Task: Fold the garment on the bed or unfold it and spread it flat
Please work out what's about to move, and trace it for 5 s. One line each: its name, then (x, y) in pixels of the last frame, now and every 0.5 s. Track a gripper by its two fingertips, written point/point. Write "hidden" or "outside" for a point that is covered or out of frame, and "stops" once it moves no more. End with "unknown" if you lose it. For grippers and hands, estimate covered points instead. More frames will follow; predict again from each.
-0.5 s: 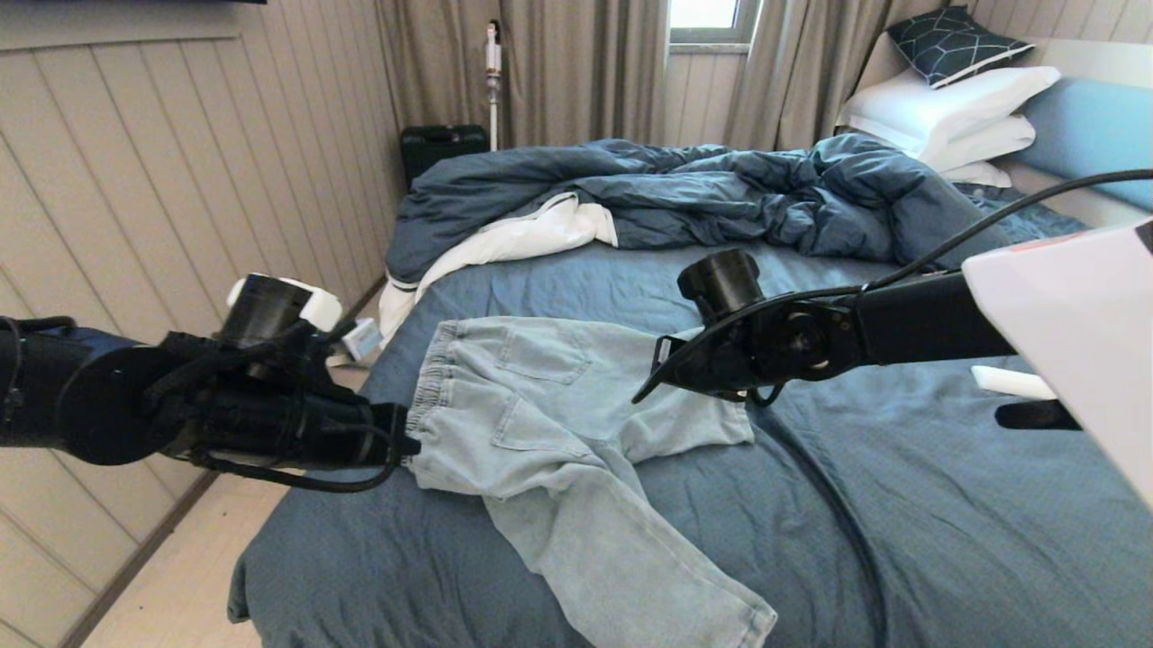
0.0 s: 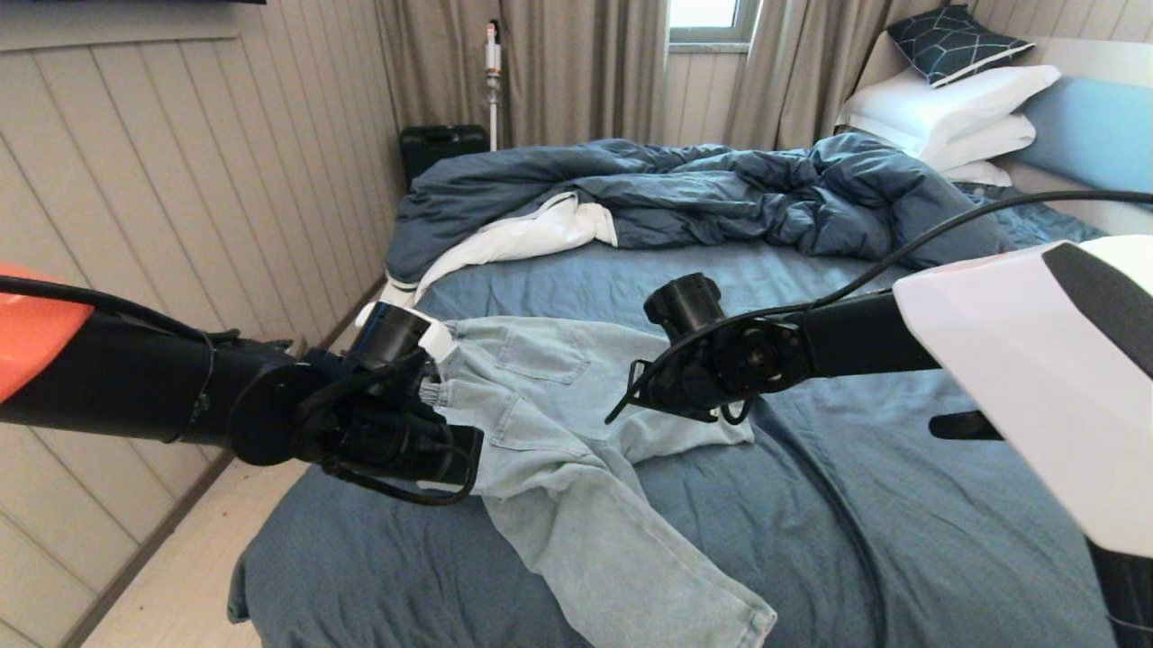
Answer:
light blue denim shorts: (576, 450) (569, 452) (562, 454) (548, 468) stops
robot's left gripper: (463, 462)/(465, 462) (461, 471)/(463, 471) (404, 491)/(405, 491) (368, 484)/(369, 484) (349, 489)/(351, 490) (345, 475)/(347, 475) (339, 453)/(340, 453) (275, 436)/(277, 436) (178, 471)/(181, 471) outside outside
robot's right gripper: (648, 399)/(650, 400) (630, 424)/(632, 424) (613, 440)/(615, 440) (608, 462)/(611, 462) (627, 461)/(629, 461) (661, 434)/(664, 434) (678, 407)/(680, 407) (707, 381)/(709, 381) (774, 391)/(777, 392) (1033, 469)/(1037, 469) outside

